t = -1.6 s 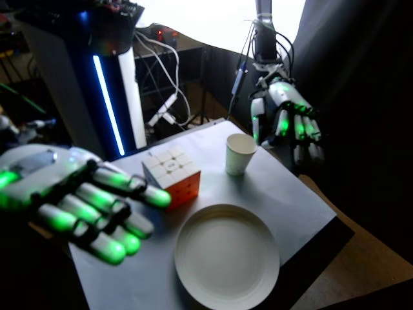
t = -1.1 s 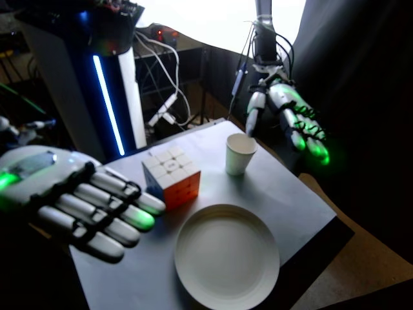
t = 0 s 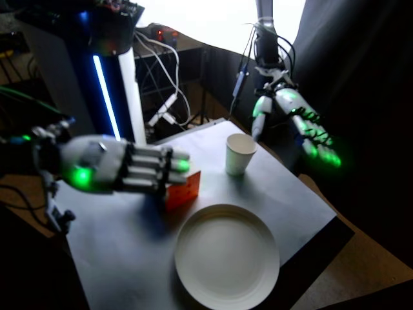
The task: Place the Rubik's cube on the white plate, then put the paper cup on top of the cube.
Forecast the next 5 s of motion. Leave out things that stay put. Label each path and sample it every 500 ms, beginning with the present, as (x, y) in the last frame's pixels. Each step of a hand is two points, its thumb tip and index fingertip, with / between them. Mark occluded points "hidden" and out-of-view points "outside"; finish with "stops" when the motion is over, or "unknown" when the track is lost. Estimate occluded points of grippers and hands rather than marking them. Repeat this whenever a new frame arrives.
Rubik's cube: (172, 179) (171, 180) (170, 181) (169, 182) (202, 214) (221, 237) (228, 247) stops
left robot hand: (148, 157)/(188, 156) (151, 158)/(192, 158) (153, 160)/(196, 160) (155, 161)/(199, 161) (190, 186)/(242, 192) (205, 207)/(261, 227) (203, 198)/(268, 214) (177, 175)/(226, 190) (142, 166)/(181, 182) (136, 165)/(177, 180) (136, 165)/(176, 182)
right robot hand: (255, 140)/(314, 156) (255, 141)/(313, 157) (255, 142)/(313, 158) (256, 143)/(312, 159) (256, 143)/(311, 159) (257, 143)/(315, 158) (255, 141)/(312, 156) (245, 130)/(300, 139) (225, 120)/(272, 129) (217, 122)/(260, 139) (220, 134)/(259, 155)

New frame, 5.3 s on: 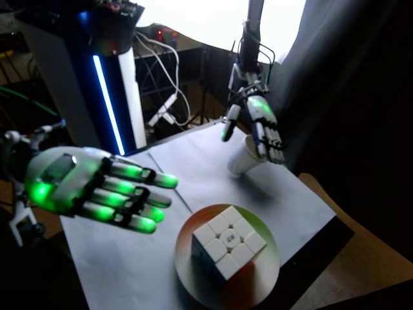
white paper cup: (247, 156) (234, 155) (234, 154) (233, 154) (232, 154) (234, 155) (232, 148) (242, 142) (256, 146) (261, 167) (261, 205)
left robot hand: (136, 165)/(176, 182) (136, 165)/(176, 181) (136, 165)/(176, 183) (136, 165)/(176, 182) (136, 165)/(176, 183) (137, 165)/(177, 182) (139, 167)/(175, 185) (140, 169)/(175, 187) stops
right robot hand: (225, 140)/(263, 156) (208, 131)/(241, 150) (210, 125)/(243, 142) (211, 136)/(247, 155) (213, 144)/(247, 166) (217, 148)/(239, 163) (221, 141)/(235, 148) (231, 131)/(242, 136) (242, 132)/(256, 136) (243, 158)/(265, 163) (245, 181)/(264, 213)

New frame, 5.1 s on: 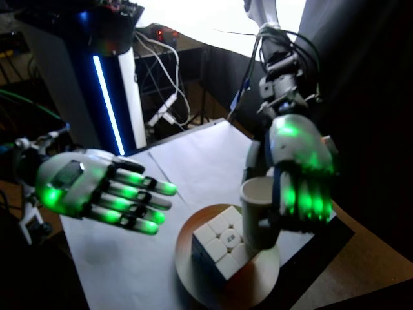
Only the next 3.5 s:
white paper cup: (261, 212) (254, 216) (242, 209) (239, 219) (237, 223) stops
left robot hand: (143, 170)/(175, 190) (143, 171)/(174, 191) (142, 172)/(174, 192) (142, 172)/(174, 192) (141, 174)/(173, 193) (136, 168)/(167, 187) (123, 153)/(147, 171) (110, 149)/(127, 163)
right robot hand: (246, 186)/(264, 223) (237, 189)/(256, 227) (221, 189)/(246, 210) (220, 193)/(240, 235) (216, 171)/(261, 212) (225, 131)/(284, 143) (246, 108)/(310, 101) (251, 99)/(312, 88)

